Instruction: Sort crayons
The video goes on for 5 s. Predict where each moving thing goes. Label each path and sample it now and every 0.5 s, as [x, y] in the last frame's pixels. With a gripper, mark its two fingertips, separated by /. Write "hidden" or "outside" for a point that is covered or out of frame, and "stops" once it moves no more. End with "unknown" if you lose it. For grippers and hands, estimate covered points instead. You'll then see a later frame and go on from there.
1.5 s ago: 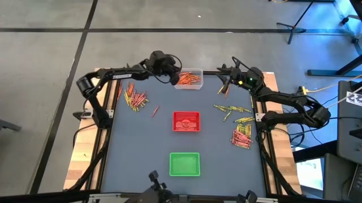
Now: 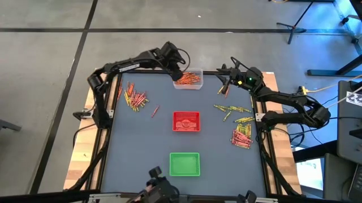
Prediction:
orange crayon: [130, 88] [130, 88] [130, 88] [130, 88] [130, 88] [131, 87] [135, 85] [151, 80] [175, 74] [185, 74] [188, 75]
robot's left gripper: [177, 65]/[179, 68] [153, 64]/[156, 67] [136, 78]/[139, 80] [132, 87]/[135, 89] [133, 87]/[136, 89] [134, 88]/[136, 89] [138, 84]/[138, 84] [152, 71]/[152, 72] [175, 64]/[175, 65] [183, 67]/[183, 67] [187, 72]/[187, 72]

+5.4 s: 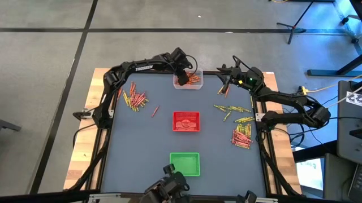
orange crayon: [131, 88] [131, 88] [131, 88] [131, 88] [131, 88] [131, 88] [131, 88] [131, 88] [131, 88] [138, 82] [161, 73]
robot's left gripper: [186, 73]/[186, 74] [183, 68]/[185, 70] [166, 68]/[167, 71] [146, 72]/[148, 74] [136, 82]/[139, 84] [134, 84]/[136, 85] [135, 85]/[137, 86] [135, 88]/[137, 89] [135, 89]/[136, 89] [142, 79]/[142, 79] [164, 68]/[164, 68]

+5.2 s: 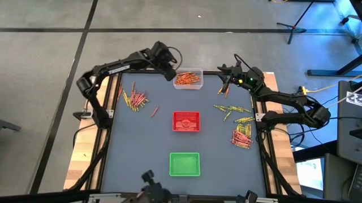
orange crayon: [172, 69] [188, 74] [189, 76] stops
robot's left gripper: [173, 67]/[173, 67] [188, 70]/[189, 71] [188, 71]/[189, 73] [190, 72]/[191, 75] [176, 77]/[177, 81] [167, 86]/[168, 90] [168, 92]/[169, 96] stops
robot's right gripper: [215, 71]/[217, 68] [215, 71]/[217, 68] [215, 72]/[217, 68] [215, 72]/[217, 69] [215, 74]/[217, 70] [213, 85]/[214, 82] [223, 104]/[225, 100] [226, 92]/[229, 90] [226, 90]/[230, 89] [226, 93]/[229, 91] [227, 91]/[228, 91]

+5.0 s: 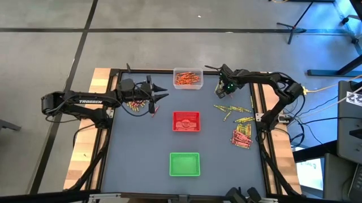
orange crayon: [228, 92] [219, 87] [209, 82] [199, 76] [192, 78] stops
robot's left gripper: [168, 90]/[169, 94] [168, 90]/[169, 94] [168, 90]/[169, 94] [168, 90]/[169, 94] [168, 90]/[169, 94] [168, 88]/[168, 92] [156, 79]/[158, 82] [144, 75]/[147, 77] [134, 82]/[137, 83] [130, 85]/[133, 87] [133, 85]/[135, 86]
robot's right gripper: [227, 91]/[228, 91] [231, 84]/[231, 84] [213, 73]/[213, 72] [197, 72]/[197, 72] [190, 76]/[191, 75] [193, 77]/[195, 73] [204, 79]/[206, 74] stops

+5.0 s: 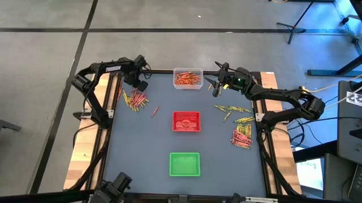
orange crayon: [133, 88] [135, 86] [136, 86] [159, 77] [177, 73] [187, 75] [191, 74] [192, 76] [192, 76] [191, 77] [189, 78]
robot's left gripper: [133, 85]/[135, 86] [137, 87]/[139, 88] [139, 88]/[140, 89] [153, 77]/[153, 77] [184, 71]/[184, 71] [188, 75]/[188, 75] [189, 76]/[189, 76] [191, 77]/[191, 77] [191, 77]/[191, 77] [193, 77]/[193, 77] [189, 72]/[190, 75]

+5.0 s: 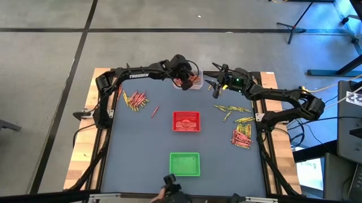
robot's left gripper: [189, 72]/[190, 75] [173, 73]/[174, 76] [155, 77]/[157, 81] [147, 86]/[149, 89] [140, 87]/[143, 89] [126, 85]/[129, 87] [121, 87]/[123, 90] [122, 89]/[124, 91] [121, 84]/[121, 84] [118, 85]/[118, 85] [117, 87]/[117, 87]

